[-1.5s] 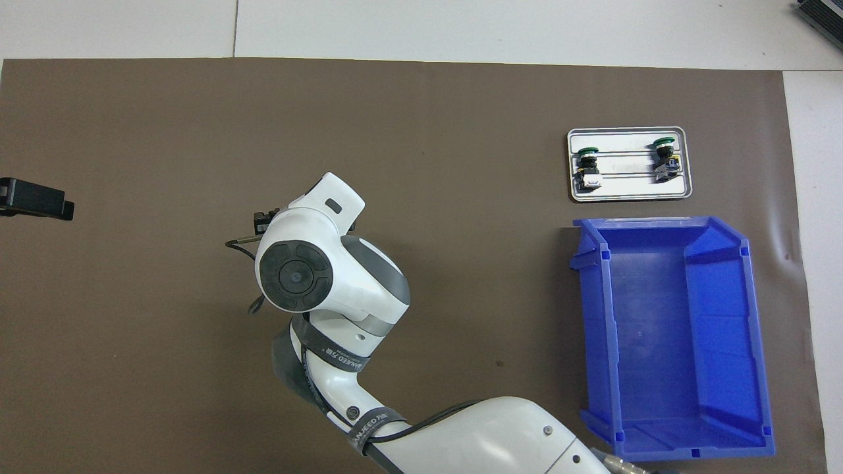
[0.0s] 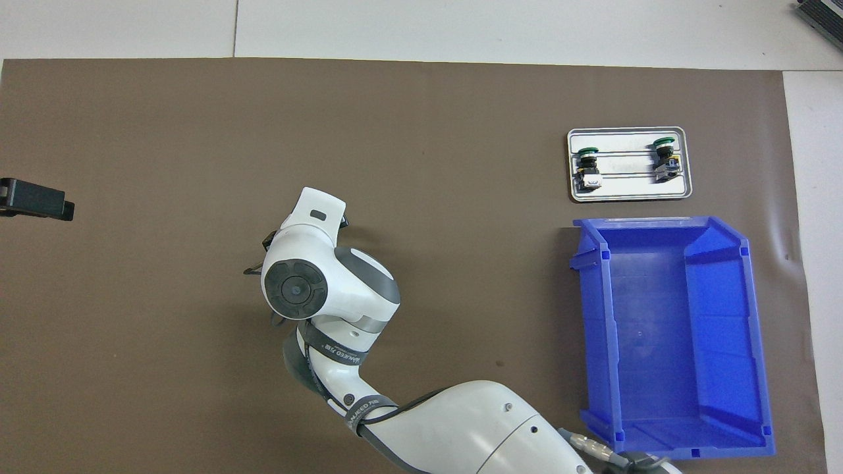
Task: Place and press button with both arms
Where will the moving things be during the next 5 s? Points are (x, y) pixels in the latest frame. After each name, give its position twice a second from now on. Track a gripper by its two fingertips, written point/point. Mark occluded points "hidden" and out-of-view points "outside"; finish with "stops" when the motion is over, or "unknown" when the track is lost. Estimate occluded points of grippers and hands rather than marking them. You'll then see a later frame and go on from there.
green push button: hidden hidden (323, 174) hidden hidden (645, 151) (662, 218) (671, 252) (656, 268) (649, 277) (649, 278)
robot's right gripper: (324, 213)/(295, 225) (322, 213)/(298, 223) (321, 199)/(304, 204) (396, 126)/(376, 128) (513, 123)/(491, 123) (647, 154)/(624, 155) (666, 224)/(646, 225) (674, 255)/(655, 256) (658, 270)/(641, 270) (652, 276)/(635, 276) (657, 276)/(634, 275)

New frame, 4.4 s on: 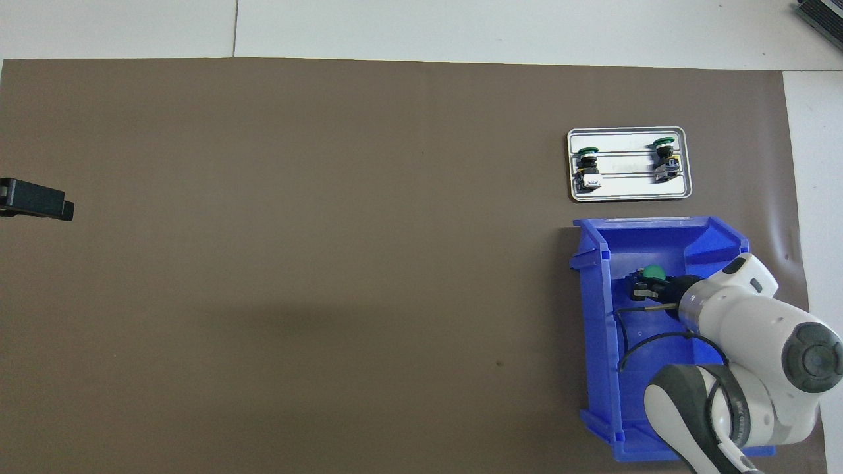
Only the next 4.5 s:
robot's right gripper: (652, 276)/(635, 276) (654, 276)/(635, 276) (683, 266)/(634, 265) (736, 248)/(677, 245) (786, 217)/(718, 211) (812, 207)/(741, 199) (815, 222)/(742, 214) (823, 237)/(748, 229) stops

